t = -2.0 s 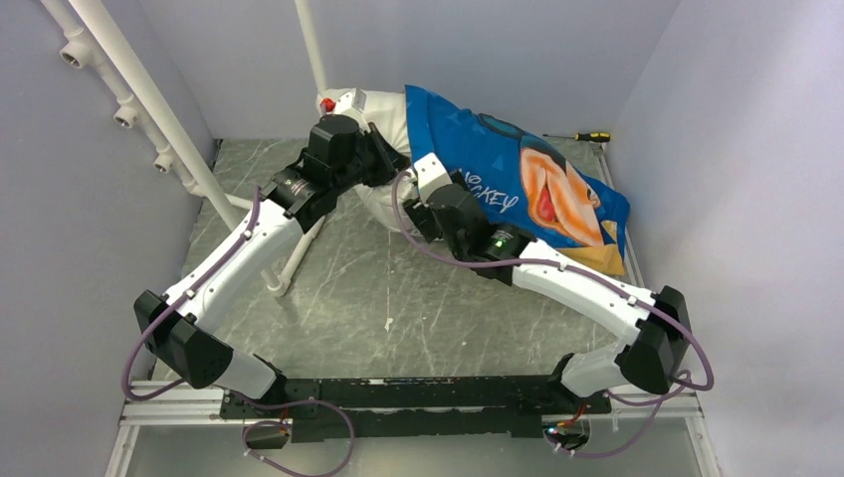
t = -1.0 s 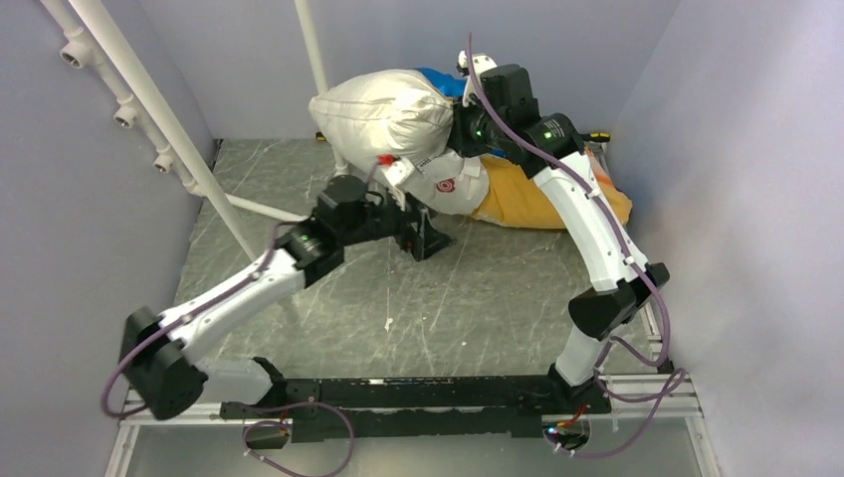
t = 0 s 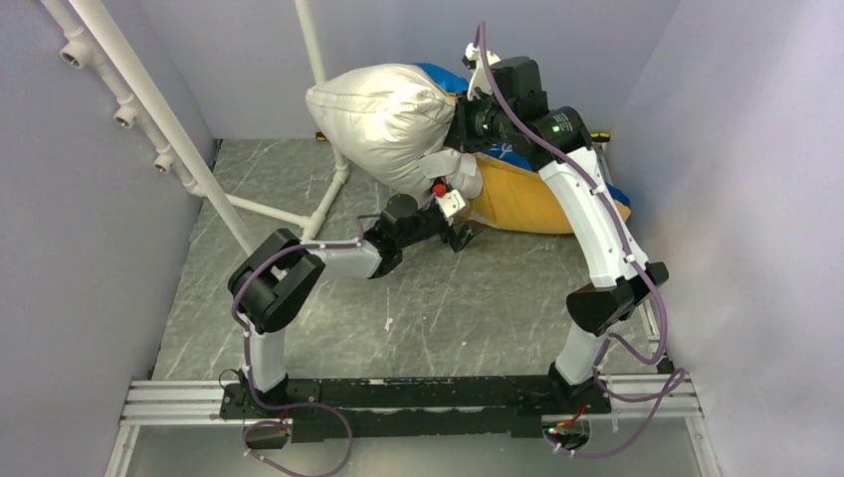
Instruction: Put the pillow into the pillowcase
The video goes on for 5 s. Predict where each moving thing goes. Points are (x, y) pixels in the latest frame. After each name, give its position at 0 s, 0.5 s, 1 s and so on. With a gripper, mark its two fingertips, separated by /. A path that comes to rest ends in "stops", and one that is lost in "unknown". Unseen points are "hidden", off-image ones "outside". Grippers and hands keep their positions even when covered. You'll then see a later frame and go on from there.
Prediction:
white pillow: (440, 150) (440, 169) (440, 188) (440, 203) (443, 194) (444, 188) (445, 188) (446, 188) (447, 185) (461, 183) (478, 198)
blue and orange pillowcase: (530, 166) (532, 172) (533, 177) (534, 180) (532, 171) (530, 165) (530, 166) (527, 177) (527, 180) (527, 181) (546, 205)
robot's left gripper: (464, 197)/(482, 227) (473, 196)/(479, 207) (475, 222)/(475, 222) (485, 200)/(485, 200) (462, 173)/(462, 173) (463, 172)/(463, 172) (448, 168)/(469, 179) (334, 158)/(371, 161) (352, 200)/(364, 194) (411, 176)/(411, 176) (414, 191)/(414, 191)
robot's right gripper: (446, 140)/(448, 140) (449, 139)/(452, 138) (442, 130)/(448, 129) (463, 114)/(499, 108) (491, 209)/(503, 208) (468, 205)/(489, 203) (479, 202)/(480, 202) (475, 193)/(476, 193) (461, 175)/(462, 175) (431, 146)/(431, 146) (428, 174)/(440, 177)

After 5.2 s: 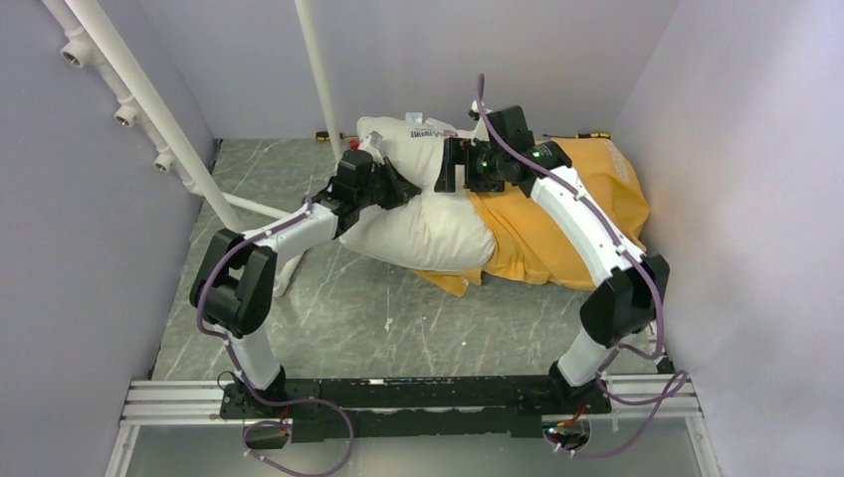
white pillow: (484, 203) (484, 203) (484, 203) (484, 203) (485, 209) (489, 231) (489, 235) (489, 235) (489, 235) (486, 233) (474, 226)
blue and orange pillowcase: (553, 213) (553, 213) (553, 213) (554, 214) (564, 225) (560, 258) (559, 264) (559, 264) (559, 264) (551, 261) (528, 247)
robot's left gripper: (421, 193)/(421, 193) (421, 194)/(421, 194) (421, 194)/(421, 194) (420, 195)/(420, 195) (417, 195)/(417, 195) (418, 192)/(418, 192) (420, 195)/(420, 195) (419, 195)/(420, 195) (419, 195)/(420, 195) (421, 195)/(421, 195) (397, 183)/(397, 183)
robot's right gripper: (436, 188)/(469, 189) (489, 234)/(520, 233) (496, 252)/(513, 253) (498, 242)/(499, 242) (496, 251)/(496, 251) (469, 257)/(471, 256) (462, 239)/(479, 230) (466, 250)/(480, 246) (481, 244)/(482, 244) (451, 235)/(451, 234) (402, 176)/(402, 176)

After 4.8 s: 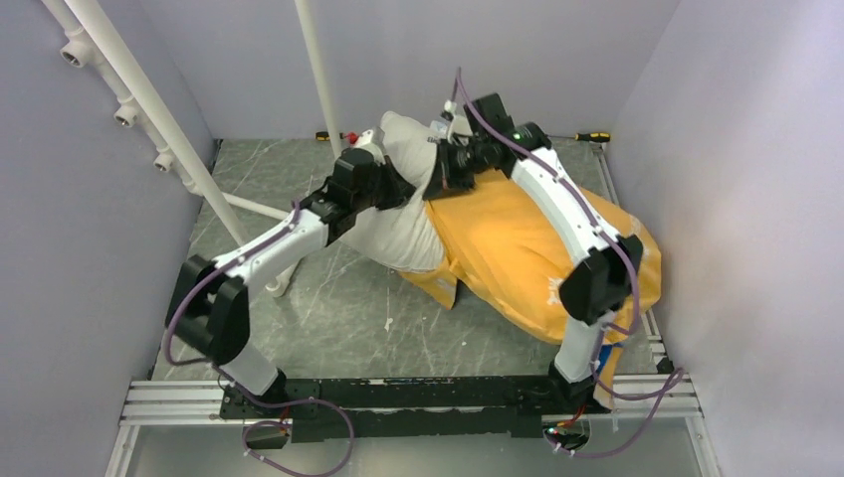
white pillow: (481, 229) (462, 221) (462, 240) (462, 254) (466, 257) (470, 254) (470, 251) (469, 247) (481, 244) (490, 250) (483, 248)
blue and orange pillowcase: (538, 256) (512, 232) (530, 236) (541, 241) (545, 242) (548, 240) (549, 239) (546, 238) (548, 255) (544, 293) (543, 293)
robot's left gripper: (418, 192)/(418, 192) (399, 190)/(399, 190) (399, 218)/(422, 219) (370, 279)/(405, 276) (385, 317)/(411, 307) (420, 299)/(420, 299) (410, 284)/(410, 284) (409, 282)/(409, 282) (419, 246)/(419, 246) (433, 202)/(434, 202) (378, 194)/(415, 192)
robot's right gripper: (423, 196)/(423, 197) (409, 166)/(410, 166) (443, 193)/(444, 193) (467, 218)/(502, 215) (491, 297)/(522, 298) (511, 304)/(512, 304) (508, 289)/(536, 291) (512, 284)/(513, 284) (468, 270)/(469, 270) (447, 249)/(447, 249) (451, 248)/(452, 248)

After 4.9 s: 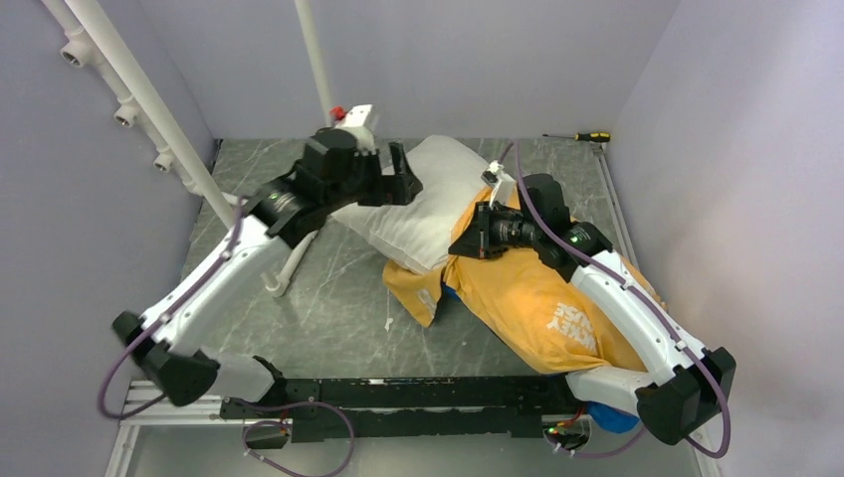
white pillow: (483, 248) (483, 248) (483, 244) (483, 240) (432, 237) (428, 224) (433, 209) (435, 195) (436, 188) stops
blue and orange pillowcase: (543, 293) (543, 293) (533, 285) (523, 278) (484, 260) (485, 223) (496, 203) (505, 191) (509, 185) stops
robot's left gripper: (382, 185)/(421, 185) (388, 258)/(414, 243) (442, 236)/(442, 236) (460, 224)/(460, 224) (417, 207)/(417, 207) (441, 208)/(441, 208) (452, 184)/(452, 184) (454, 171)/(454, 171) (460, 175)/(460, 175) (459, 180)/(459, 180) (462, 183)/(462, 183)
robot's right gripper: (451, 248)/(452, 248) (451, 248)/(451, 248) (442, 239)/(443, 239) (422, 210)/(422, 210) (404, 173)/(405, 173) (417, 150)/(418, 151) (405, 146)/(406, 146) (404, 159)/(424, 162) (453, 198)/(492, 193) (459, 228)/(500, 224) (471, 216)/(472, 216)

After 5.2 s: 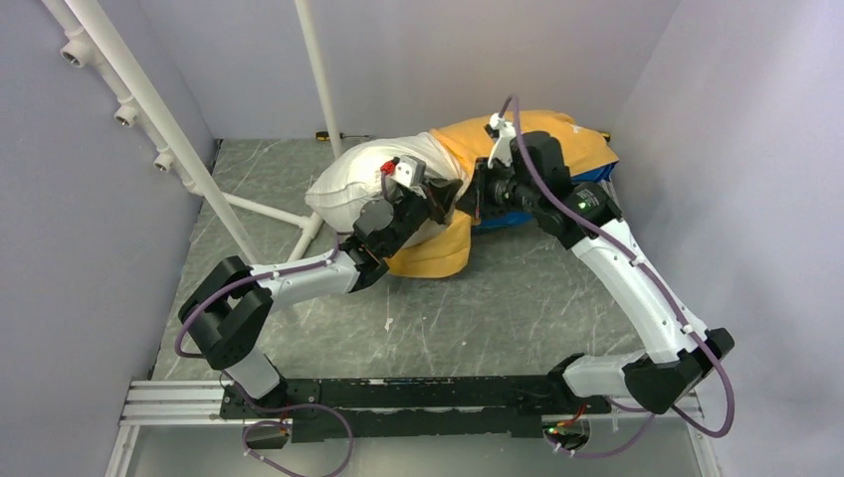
white pillow: (438, 186) (455, 195) (458, 212) (459, 211) (459, 212) (458, 211) (451, 207) (448, 210) (446, 212) (441, 200) (438, 197)
blue and orange pillowcase: (509, 182) (521, 186) (522, 213) (522, 211) (522, 212) (521, 210) (512, 205) (511, 204) (508, 212) (490, 199) (489, 194)
robot's left gripper: (463, 182)/(463, 182) (454, 157)/(454, 157) (472, 191)/(472, 191) (468, 194)/(468, 194) (466, 197)/(466, 197) (465, 199)/(465, 199) (452, 193)/(452, 193) (438, 186)/(438, 186) (433, 181)/(433, 181) (410, 153)/(410, 153) (402, 151)/(402, 151)
robot's right gripper: (457, 204)/(457, 204) (414, 168)/(414, 168) (480, 146)/(518, 150) (612, 183)/(647, 205) (607, 164)/(623, 180) (607, 174)/(608, 174) (509, 147)/(509, 147) (433, 166)/(434, 166) (485, 154)/(518, 168) (531, 172)/(573, 185) (548, 191)/(550, 192)

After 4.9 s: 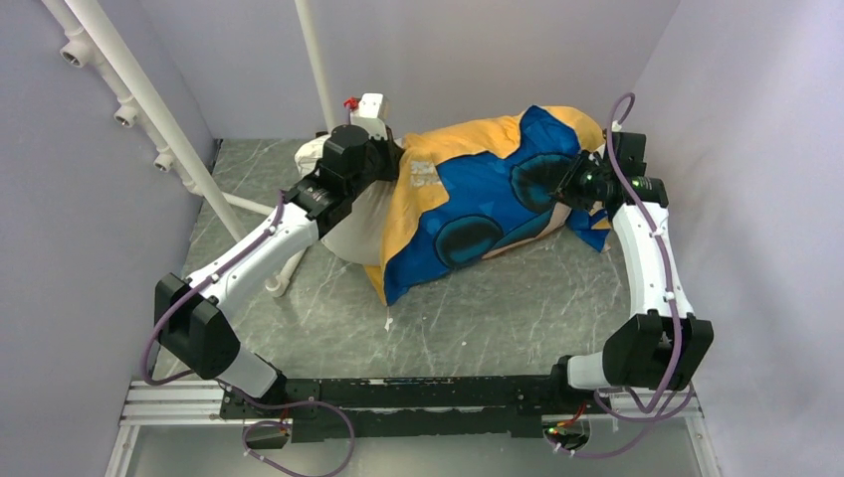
white pillow: (438, 198) (435, 191) (435, 198) (436, 200) (439, 207) (443, 223) (448, 240) (453, 254) (454, 254) (447, 235) (446, 232)
blue and orange pillowcase: (489, 195) (484, 188) (481, 201) (482, 203) (489, 209) (497, 229) (505, 250) (512, 268) (514, 268) (508, 238) (514, 233)
robot's left gripper: (402, 151)/(402, 151) (398, 150)/(398, 150) (399, 151)/(399, 151) (400, 155)/(400, 155) (402, 167)/(402, 167) (444, 209)/(444, 209) (433, 259)/(433, 259) (434, 273)/(434, 273) (439, 277)/(439, 277) (442, 246)/(442, 246) (468, 273)/(474, 288)
robot's right gripper: (547, 191)/(554, 195) (552, 186)/(553, 187) (547, 156)/(570, 169) (433, 187)/(456, 195) (391, 189)/(392, 189) (396, 191)/(396, 191) (443, 200)/(471, 194) (428, 218)/(447, 216) (438, 222)/(439, 222) (406, 166)/(406, 166) (451, 226)/(451, 226)

